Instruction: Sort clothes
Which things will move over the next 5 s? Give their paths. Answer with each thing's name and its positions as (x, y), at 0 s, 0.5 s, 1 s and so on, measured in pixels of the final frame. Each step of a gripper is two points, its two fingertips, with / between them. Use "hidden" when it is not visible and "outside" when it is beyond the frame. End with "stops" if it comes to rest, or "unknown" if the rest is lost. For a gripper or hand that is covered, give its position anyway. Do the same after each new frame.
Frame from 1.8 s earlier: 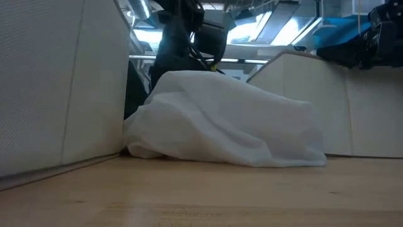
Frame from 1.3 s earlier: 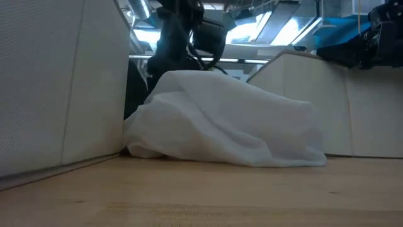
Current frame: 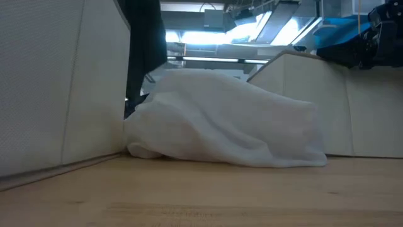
black garment: (140, 41) (132, 22) (131, 50) (126, 39) (124, 42) stops

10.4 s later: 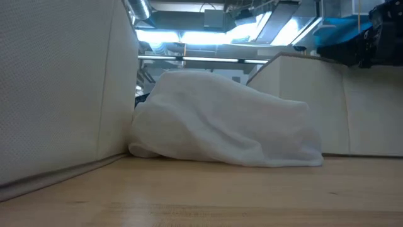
white cloth: (223, 124) (223, 124) (223, 124) (223, 124) (223, 124) (223, 124) (223, 124) (221, 127) (219, 130) (218, 119) (212, 79)
right gripper: (317, 50)/(318, 54) (324, 23)/(326, 27) outside outside (229, 42)/(232, 45) (216, 61)/(223, 69) (205, 77)/(222, 79) (203, 117)/(211, 119) (198, 145)/(204, 146) (194, 130)/(198, 132) (193, 55)/(196, 56)

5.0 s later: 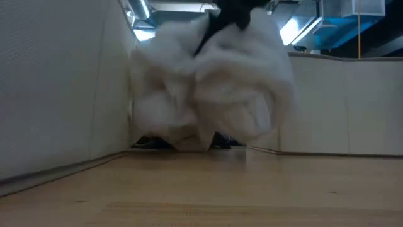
white cloth: (212, 79) (212, 29) (244, 4) (289, 20) (312, 56) (317, 86) (317, 96) hidden hidden hidden hidden
left gripper: outside outside outside outside outside outside outside outside outside (140, 20)/(146, 17) (152, 32)/(161, 29)
right gripper: (193, 55)/(196, 56) outside outside outside outside (297, 80)/(301, 81) (295, 100)/(302, 102) (292, 101)/(304, 103) (284, 66)/(293, 69) (250, 41)/(257, 44) (255, 34)/(259, 37)

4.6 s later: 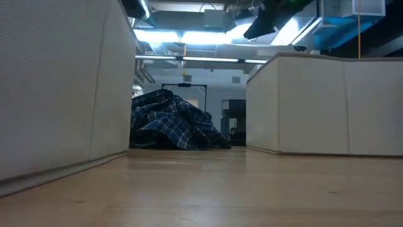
blue plaid shirt: (169, 124) (169, 124) (169, 124) (169, 125) (169, 126) (170, 129) (171, 132) (175, 128) (183, 104) (187, 66) (175, 50)
left gripper: (140, 20)/(146, 17) (156, 35)/(165, 32) (163, 83)/(172, 83) (164, 105)/(172, 104) (160, 115)/(171, 113) (171, 127)/(179, 125) (182, 139)/(188, 137) (183, 127)/(188, 126) (179, 91)/(184, 90) (176, 49)/(180, 47) outside
right gripper: (244, 36)/(249, 39) (258, 33)/(261, 37) (259, 48)/(262, 52) (259, 53)/(262, 57) (259, 52)/(261, 56) (259, 52)/(261, 56) (259, 52)/(261, 56) (260, 55)/(263, 58) stops

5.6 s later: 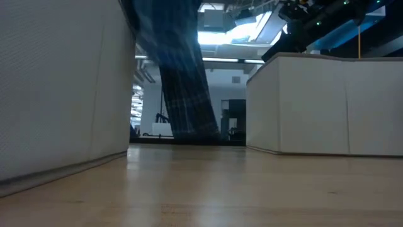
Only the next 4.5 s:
blue plaid shirt: (162, 28) (131, 35) (98, 69) (95, 81) (93, 92) (91, 102) (90, 106) (88, 110) stops
right gripper: (261, 58)/(264, 62) (261, 58)/(264, 62) (257, 68)/(261, 72) (259, 71)/(264, 75) (262, 74)/(266, 77) (263, 75)/(268, 78) (258, 65)/(264, 68) (254, 54)/(261, 59) stops

